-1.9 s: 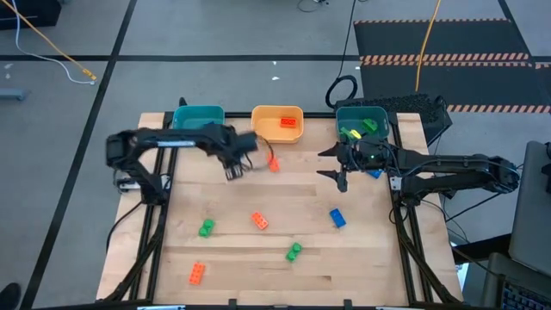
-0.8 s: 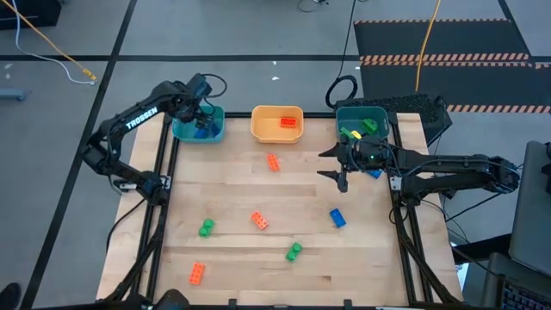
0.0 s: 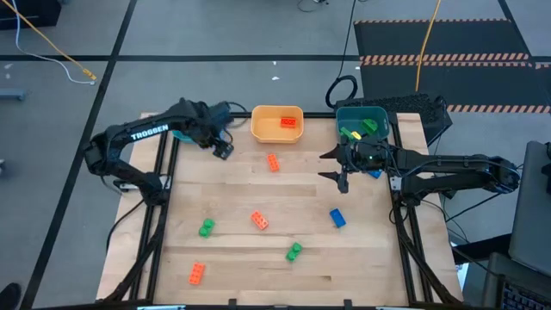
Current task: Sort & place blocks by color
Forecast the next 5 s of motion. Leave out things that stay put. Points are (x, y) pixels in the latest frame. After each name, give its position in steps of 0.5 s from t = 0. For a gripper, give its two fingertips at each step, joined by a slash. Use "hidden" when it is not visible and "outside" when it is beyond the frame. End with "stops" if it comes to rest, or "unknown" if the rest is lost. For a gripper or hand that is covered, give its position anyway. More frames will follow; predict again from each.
robot's left gripper: (209, 145)/(221, 153) (219, 176)/(229, 185) (246, 178)/(254, 189) (264, 167)/(271, 179) (268, 161)/(273, 172) (253, 155)/(255, 166) (250, 159)/(253, 171) (252, 164)/(254, 176) stops
robot's right gripper: (319, 172)/(320, 157) (318, 172)/(320, 158) (310, 179)/(312, 165) (308, 177)/(309, 163) (295, 180)/(297, 166) (278, 173)/(283, 161) (268, 170)/(276, 159) (264, 169)/(272, 160) (268, 168)/(277, 159) stops

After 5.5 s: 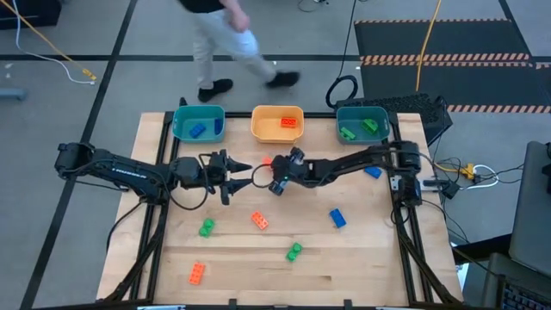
orange block: (269, 164) (283, 123) (286, 117) (287, 128) (287, 134) stops
robot's left gripper: (252, 168)/(254, 180) (252, 168)/(254, 180) (252, 167)/(254, 179) (252, 167)/(254, 179) (252, 167)/(254, 179) (252, 168)/(253, 180) (253, 181)/(252, 193) (248, 187)/(252, 198) (229, 212)/(238, 223) (192, 231)/(204, 240) (194, 229)/(206, 238)
robot's right gripper: (272, 169)/(275, 163) (284, 131)/(289, 126) (290, 123)/(294, 118) (290, 132)/(301, 120) (285, 129)/(296, 117) (287, 158)/(294, 144) (301, 165)/(308, 150) (306, 165)/(312, 149) (305, 171)/(310, 155) (306, 177)/(310, 160) (306, 177)/(310, 160)

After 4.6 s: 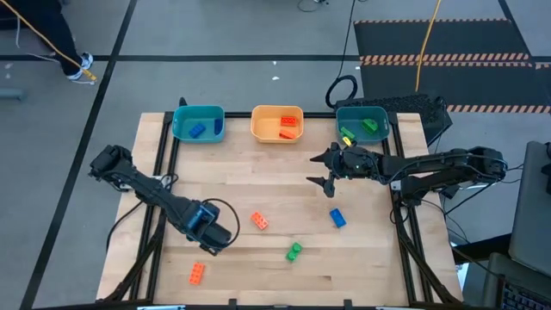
green block: hidden hidden hidden hidden hidden (268, 185) (282, 179) (296, 173) (299, 172) stops
robot's left gripper: (193, 232)/(205, 241) (199, 230)/(210, 238) (203, 229)/(215, 235) (207, 228)/(212, 231) (229, 208)/(234, 213) (279, 177)/(281, 184) (289, 171)/(291, 178) (298, 174)/(299, 181) (301, 173)/(302, 180) (300, 173)/(302, 181) (291, 166)/(294, 176)
robot's right gripper: (306, 177)/(310, 160) (306, 177)/(310, 160) (305, 176)/(309, 158) (305, 175)/(309, 158) (304, 174)/(308, 156) (302, 176)/(302, 157) (302, 180)/(300, 161) (296, 180)/(294, 163) (293, 178)/(292, 165) (293, 175)/(292, 168) (293, 173)/(294, 166)

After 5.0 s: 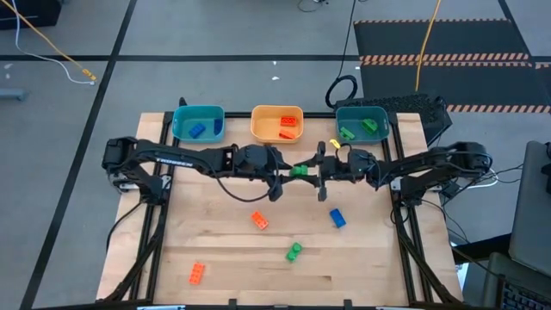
green block: (299, 171) (315, 150) (341, 128) hidden hidden hidden (360, 127) stops
robot's left gripper: (292, 167)/(295, 177) (270, 153)/(275, 163) (273, 160)/(278, 170) (274, 170)/(279, 179) (275, 170)/(280, 179) (276, 170)/(281, 180) (277, 171)/(282, 181) (276, 168)/(281, 177) (276, 166)/(281, 175) (277, 170)/(281, 179) (277, 173)/(281, 183)
robot's right gripper: (293, 174)/(294, 166) (306, 149)/(309, 143) (334, 127)/(340, 123) (349, 120)/(355, 116) (354, 118)/(361, 115) (349, 120)/(357, 116) (326, 145)/(330, 140) (326, 167)/(329, 159) (348, 170)/(358, 158) (357, 172)/(368, 164) (363, 175)/(375, 168)

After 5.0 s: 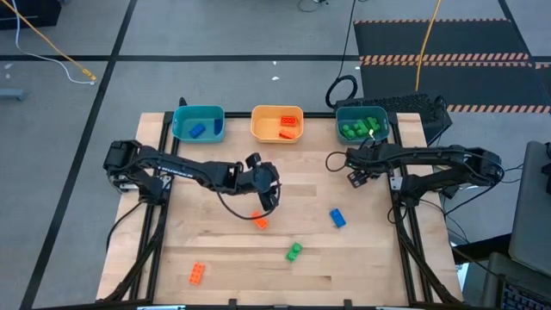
blue block: hidden hidden (334, 176) (334, 175) (333, 174) (330, 175) (307, 176) (303, 180) stops
robot's left gripper: (277, 173)/(281, 183) (277, 174)/(281, 184) (277, 174)/(281, 184) (277, 174)/(281, 184) (278, 174)/(282, 184) (278, 174)/(281, 184) (289, 172)/(293, 183) (290, 173)/(293, 190) (294, 169)/(298, 188) (301, 175)/(304, 192) (302, 178)/(304, 186)
robot's right gripper: (363, 175)/(375, 168) (341, 176)/(352, 170) (318, 178)/(325, 170) (332, 179)/(340, 168) (334, 182)/(341, 171) (330, 180)/(333, 175) (309, 180)/(310, 173) (305, 184)/(305, 176) stops

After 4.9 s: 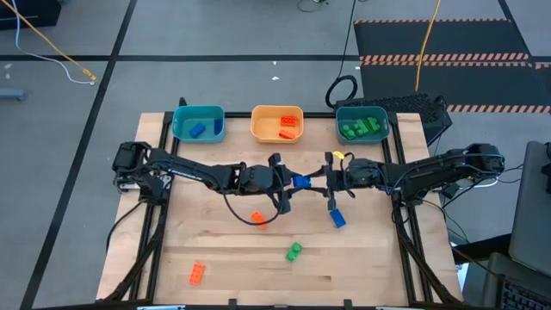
blue block: (301, 182) (301, 183) (281, 165) hidden hidden (205, 133) hidden (205, 133) stops
robot's left gripper: (302, 177)/(304, 188) (302, 178)/(303, 186) (281, 161)/(284, 168) (230, 121)/(237, 125) (205, 115)/(212, 118) (196, 120)/(213, 126) (228, 126)/(241, 133) (263, 185)/(264, 198) (267, 216)/(265, 228) (261, 208)/(257, 224) (261, 206)/(252, 224)
robot's right gripper: (303, 186)/(303, 178) (303, 186)/(303, 177) (304, 176)/(307, 162) (305, 177)/(308, 163) (305, 177)/(307, 163) (305, 177)/(307, 163) (305, 177)/(308, 164) (306, 172)/(311, 159) (308, 174)/(312, 161) (313, 178)/(316, 164) (313, 177)/(316, 162)

